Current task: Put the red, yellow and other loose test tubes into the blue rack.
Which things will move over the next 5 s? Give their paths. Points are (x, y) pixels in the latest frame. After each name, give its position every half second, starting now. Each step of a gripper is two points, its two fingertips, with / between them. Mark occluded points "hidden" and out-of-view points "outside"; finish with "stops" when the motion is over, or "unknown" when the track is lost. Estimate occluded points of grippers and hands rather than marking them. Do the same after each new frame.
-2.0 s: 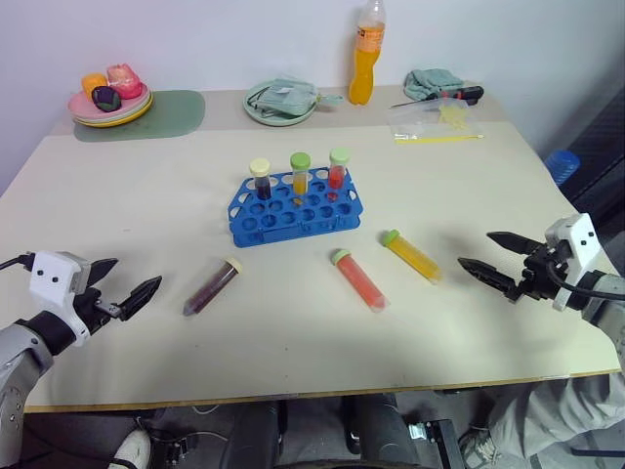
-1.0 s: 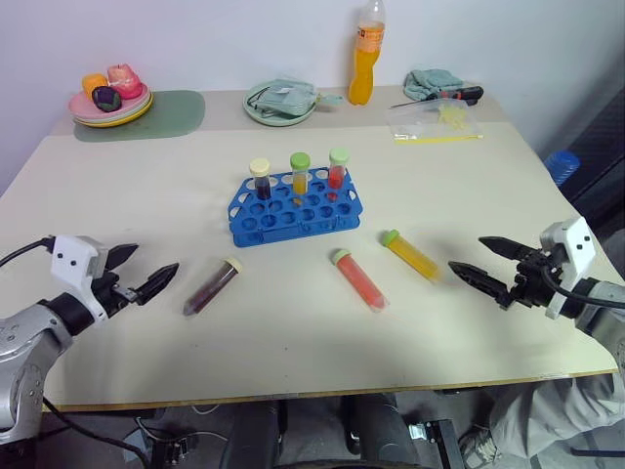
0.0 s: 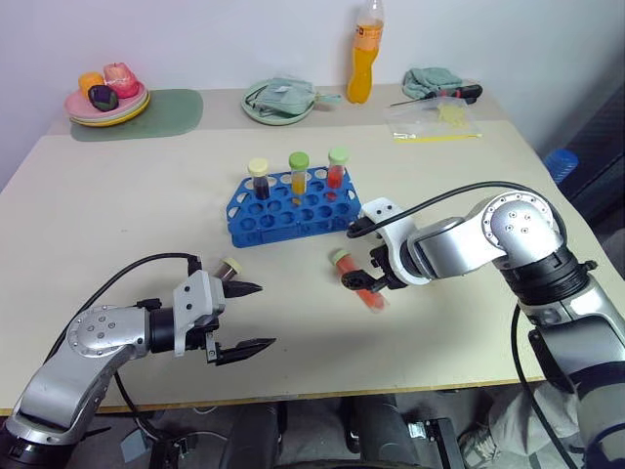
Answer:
red test tube with light green cap: (359, 280) (359, 279) (346, 160) (344, 171) (344, 178) (344, 184) (345, 191) (348, 199) (348, 199) (346, 199) (341, 198)
yellow test tube with green cap: hidden hidden (412, 256) (412, 256) (412, 256) (412, 256) (412, 256) (412, 256) (413, 255) (397, 244) (317, 210)
left gripper: (263, 288)/(276, 339) (260, 289)/(275, 339) (244, 261)/(270, 299) (259, 241)/(290, 277) (258, 241)/(290, 277) (257, 241)/(289, 277) (256, 240)/(288, 276) (264, 242)/(293, 280) (301, 256)/(322, 304) (295, 258)/(318, 303) (270, 250)/(297, 290)
right gripper: (345, 281)/(374, 259) (352, 278)/(368, 268) (334, 159)/(356, 152) (334, 168)/(353, 164) (334, 176)/(353, 172) (335, 184)/(353, 180) (344, 193)/(368, 183) (371, 215)/(404, 192) (403, 258)/(427, 237) (391, 253)/(406, 239) (314, 225)/(328, 209)

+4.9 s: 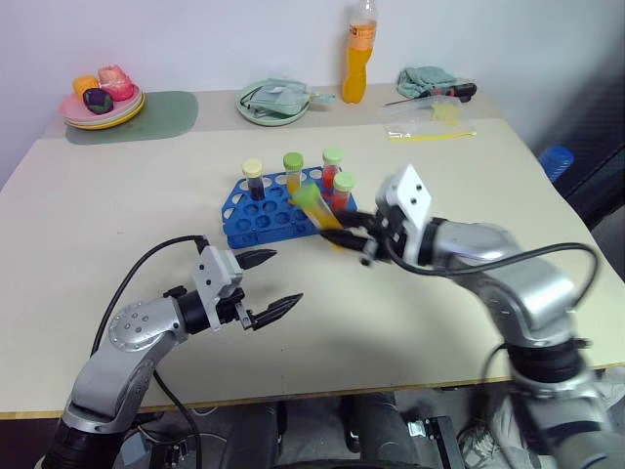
red test tube with light green cap: (341, 198) (343, 198) (344, 198) (344, 198) (342, 197) (347, 197) (344, 197) (343, 197) (352, 197) stops
yellow test tube with green cap: (319, 215) (305, 189) (300, 180) (301, 184) (299, 188) (306, 200) (305, 202) (304, 202) (312, 202) stops
dark purple test tube with cream cap: hidden (212, 287) (212, 287) (212, 287) (212, 287) (212, 287) (209, 288) (206, 287) (214, 228) (253, 189) (274, 191)
left gripper: (277, 252)/(303, 294) (242, 242)/(275, 275) (228, 240)/(263, 270) (228, 242)/(263, 272) (229, 241)/(264, 271) (211, 233)/(248, 259) (202, 256)/(230, 279) (202, 273)/(220, 289) (213, 217)/(228, 227) (249, 182)/(266, 187) (269, 184)/(287, 186)
right gripper: (318, 233)/(331, 214) (297, 196)/(316, 187) (289, 182)/(308, 176) (291, 187)/(310, 182) (290, 192)/(308, 186) (289, 218)/(315, 188) (297, 261)/(314, 215) (298, 282)/(310, 229) (301, 278)/(318, 231) (311, 263)/(336, 225) (318, 257)/(347, 224)

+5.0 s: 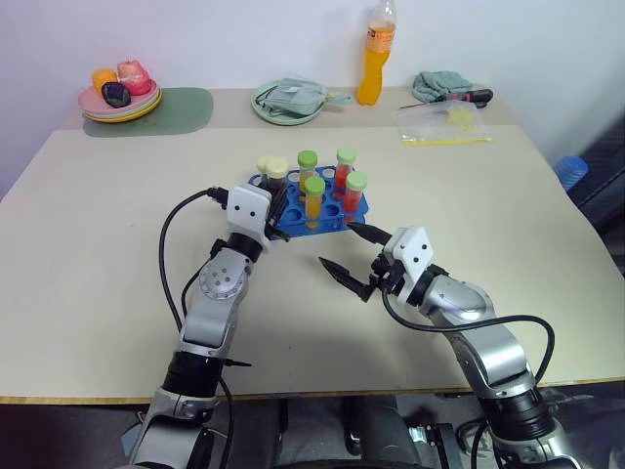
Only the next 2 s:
dark purple test tube with cream cap: (274, 191) (275, 192) (273, 192) (272, 201) (270, 207)
left gripper: (269, 184)/(287, 186) (270, 185)/(289, 186) (269, 185)/(286, 187) (251, 188)/(279, 201) (216, 206)/(250, 226)
right gripper: (318, 257)/(347, 224) (319, 257)/(348, 224) (319, 258)/(347, 224) (340, 256)/(366, 221) (389, 253)/(416, 220)

